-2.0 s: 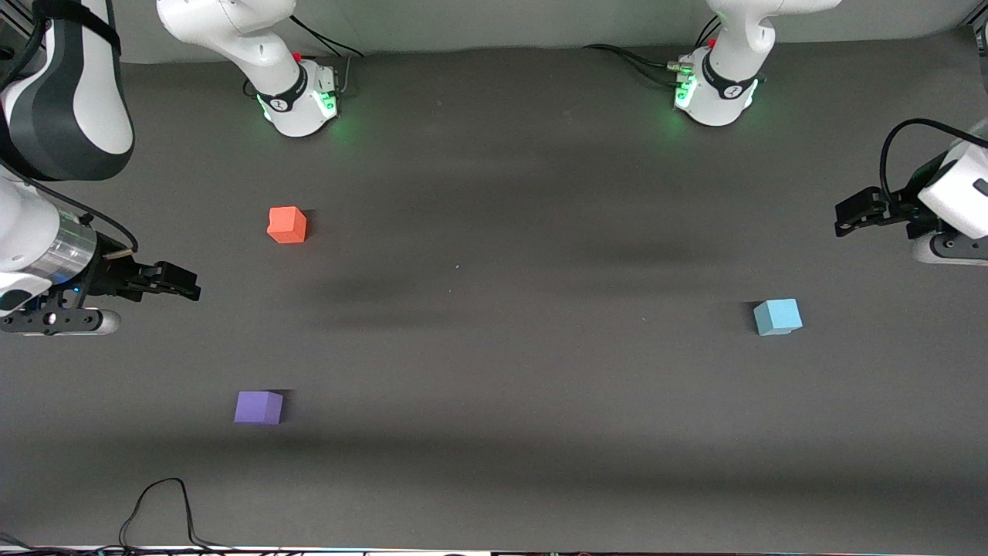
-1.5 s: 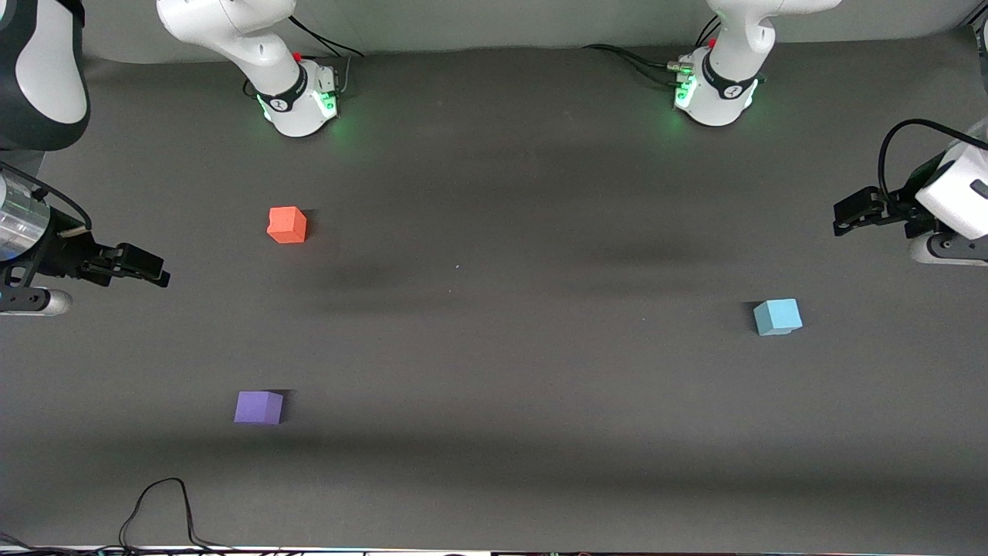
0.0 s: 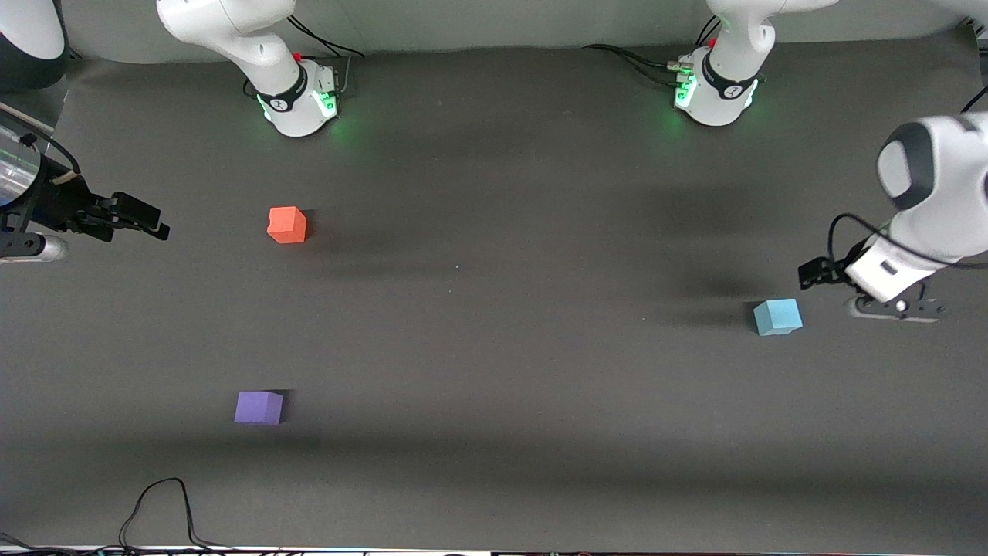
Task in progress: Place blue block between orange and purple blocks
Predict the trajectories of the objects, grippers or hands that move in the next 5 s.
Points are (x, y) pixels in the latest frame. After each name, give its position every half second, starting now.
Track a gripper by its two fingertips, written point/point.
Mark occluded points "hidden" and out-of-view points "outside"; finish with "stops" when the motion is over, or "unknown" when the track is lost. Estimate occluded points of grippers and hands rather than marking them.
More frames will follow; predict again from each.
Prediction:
light blue block: (778, 317) (778, 317) (777, 318) (780, 318) (780, 310) hidden (485, 272) (480, 273) hidden (480, 273) (480, 273)
robot's left gripper: (806, 283)/(858, 286) (772, 316)/(817, 319) (761, 320)/(800, 323) (771, 325)/(797, 326) (748, 313)/(778, 315) (573, 293)/(601, 292) (471, 276)/(495, 276) (465, 278)/(495, 278) (497, 302)/(543, 298) (694, 316)/(747, 314) (813, 277)/(874, 277)
robot's right gripper: (114, 236)/(165, 234) (112, 238)/(163, 238) (105, 239)/(157, 239) (105, 241)/(156, 241) (103, 240)/(155, 240) (102, 241)/(153, 241) (102, 242)/(154, 242) (108, 242)/(160, 242) (169, 244)/(222, 241) (348, 244)/(399, 238) (451, 254)/(495, 246)

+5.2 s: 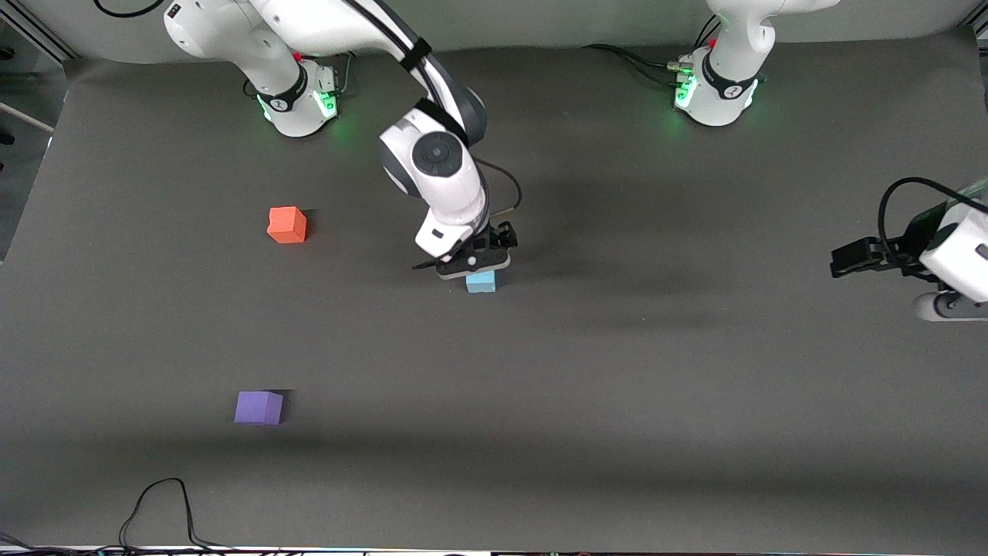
light blue block: (480, 273) (480, 273) (480, 275) (475, 277) (442, 281) (409, 284) (310, 289) (235, 293) (246, 297) (265, 301) (272, 301)
robot's left gripper: (835, 271)/(899, 269) (847, 256)/(913, 253) (837, 248)/(904, 247) (843, 240)/(911, 239) (841, 239)/(909, 239) stops
robot's right gripper: (460, 262)/(501, 254) (450, 274)/(489, 268) (454, 279)/(493, 274) (456, 279)/(495, 275) (461, 279)/(489, 277) (430, 278)/(455, 277) (283, 289)/(311, 289) (208, 287)/(234, 289) (246, 295)/(270, 296) (255, 301)/(278, 302) (261, 302)/(283, 303)

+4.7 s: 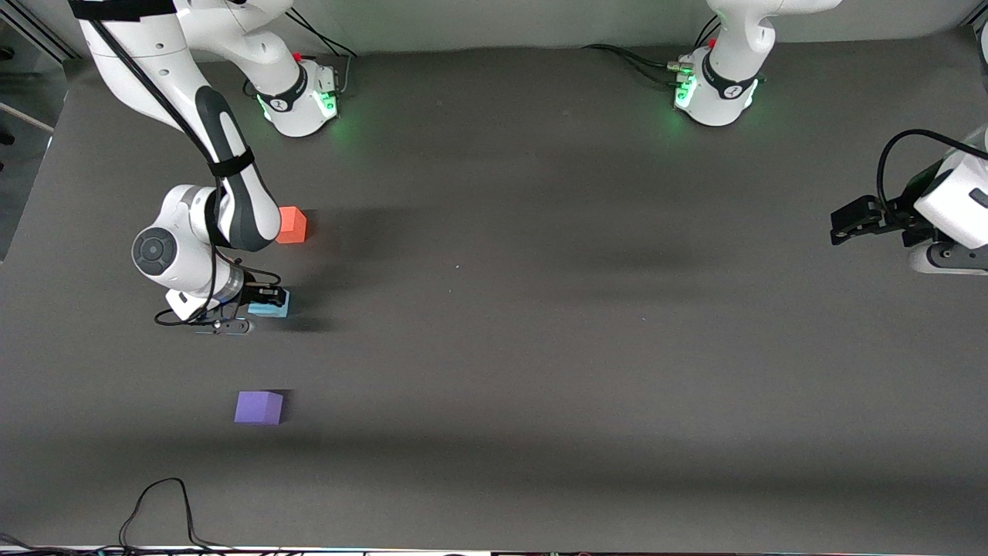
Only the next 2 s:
robot's right gripper: (256, 301)/(278, 302) (263, 302)/(286, 303) (237, 308)/(276, 309) (157, 285)/(201, 283) (126, 225)/(179, 218)

